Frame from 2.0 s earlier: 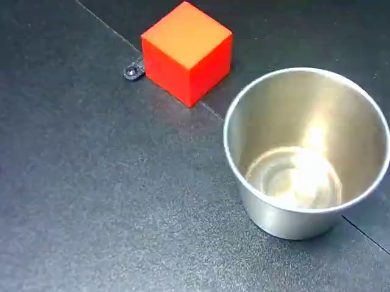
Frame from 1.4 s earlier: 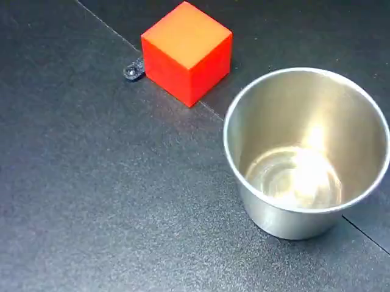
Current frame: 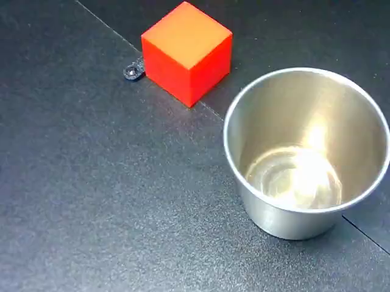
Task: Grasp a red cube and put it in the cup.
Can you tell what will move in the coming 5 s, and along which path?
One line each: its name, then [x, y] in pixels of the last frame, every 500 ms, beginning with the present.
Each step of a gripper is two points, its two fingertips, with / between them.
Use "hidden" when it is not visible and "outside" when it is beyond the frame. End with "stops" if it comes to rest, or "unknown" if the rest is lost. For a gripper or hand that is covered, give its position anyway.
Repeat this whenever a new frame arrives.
red cube: [187, 54] [187, 54] [187, 54] [187, 54] [187, 54] [187, 54] [187, 54] [188, 53] [192, 50] [192, 40] hidden
green robot gripper: outside outside outside outside [118, 19]/[225, 0] [131, 55]/[235, 14] [137, 85]/[238, 28] [125, 93]/[222, 41] [159, 85]/[223, 44] [167, 74]/[223, 36] outside

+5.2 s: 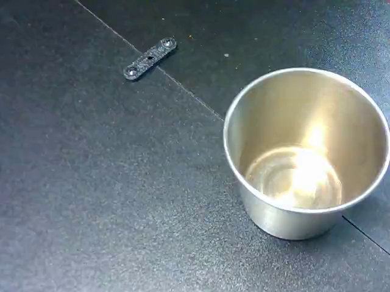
red cube: hidden [330, 22] [315, 81] [327, 105] [331, 108] [327, 119] [313, 154] [310, 148] stops
stainless steel cup: [306, 152] [306, 152] [310, 149] [322, 141] [323, 139] [321, 139] [314, 136] [317, 134] stops
green robot gripper: outside [310, 43]/[366, 18] [287, 122]/[347, 73] [304, 150]/[360, 99] [306, 152]/[364, 102] [300, 157]/[362, 102] [279, 169]/[358, 101] [283, 111]/[368, 58] outside outside outside

